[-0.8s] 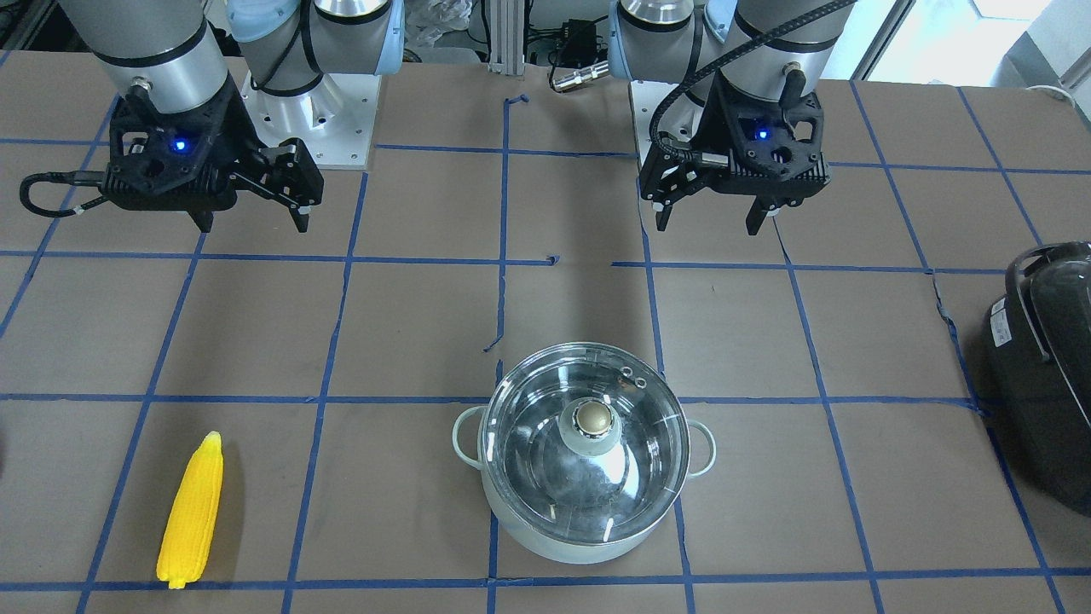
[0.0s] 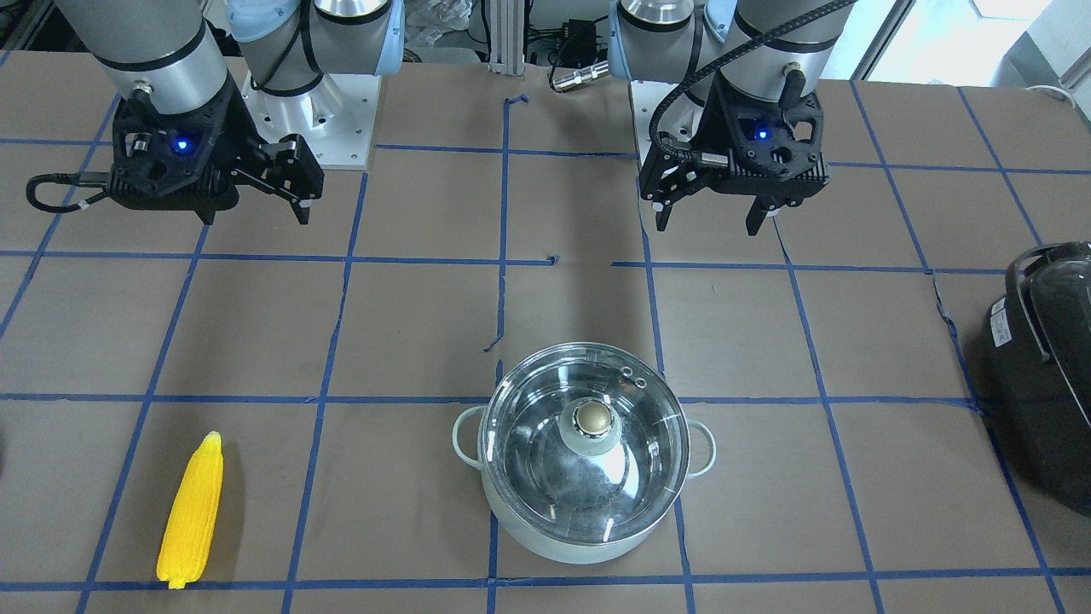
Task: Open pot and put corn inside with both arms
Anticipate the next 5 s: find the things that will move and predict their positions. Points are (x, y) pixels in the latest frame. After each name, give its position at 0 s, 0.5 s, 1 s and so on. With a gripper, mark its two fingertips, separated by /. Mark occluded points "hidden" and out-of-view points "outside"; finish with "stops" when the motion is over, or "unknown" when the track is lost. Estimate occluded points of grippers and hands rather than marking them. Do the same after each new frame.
robot's left gripper: (745, 231)/(663, 227) (745, 229)/(663, 225) (746, 226)/(664, 223) (743, 226)/(662, 223) (745, 227)/(664, 224) (743, 229)/(663, 226) (746, 272)/(666, 274) (678, 369)/(598, 373) (639, 426)/(562, 427) (633, 430)/(559, 430) (617, 430)/(576, 431)
robot's right gripper: (307, 223)/(221, 224) (306, 220)/(220, 221) (302, 208)/(215, 208) (301, 214)/(213, 215) (263, 277)/(179, 274) (244, 371)/(164, 367) (230, 431)/(156, 428) (233, 482)/(162, 479) (247, 496)/(179, 494) (241, 513)/(178, 511) (223, 520)/(192, 519)

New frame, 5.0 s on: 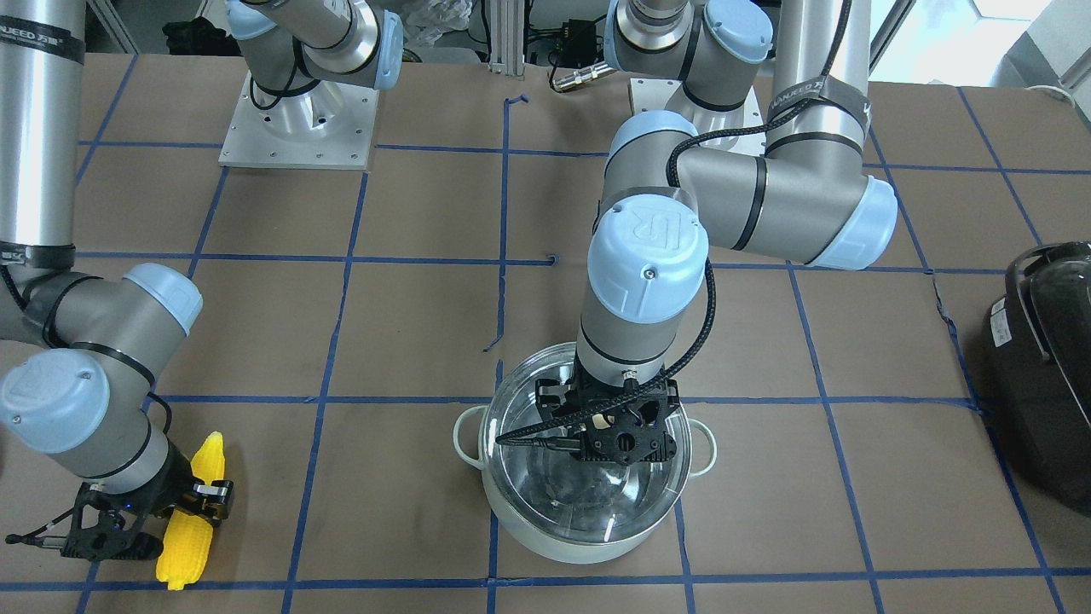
yellow corn cob: (191, 510) (225, 481) (341, 440) (433, 433) (516, 438) (575, 443) (572, 448) stops
glass pot lid with knob: (586, 438) (594, 437) (675, 442) (742, 437) (803, 429) (845, 422) (834, 418) (824, 414) stops
robot's left gripper: (617, 430)/(576, 430) (619, 428)/(577, 429) (697, 430)/(652, 432) (808, 416)/(766, 420) (863, 415)/(825, 417) (874, 414)/(840, 415) (852, 405)/(820, 407) (850, 404)/(814, 406) (882, 406)/(819, 409) (863, 351)/(784, 346) (805, 241)/(719, 235)
robot's right gripper: (223, 520)/(192, 519) (250, 493)/(217, 492) (368, 447)/(340, 446) (488, 418)/(459, 417) (578, 436)/(552, 437) (588, 441)/(562, 442) (609, 433)/(537, 436) (531, 406)/(450, 401) (379, 341)/(294, 331) (299, 319)/(211, 314) (291, 283)/(204, 278)

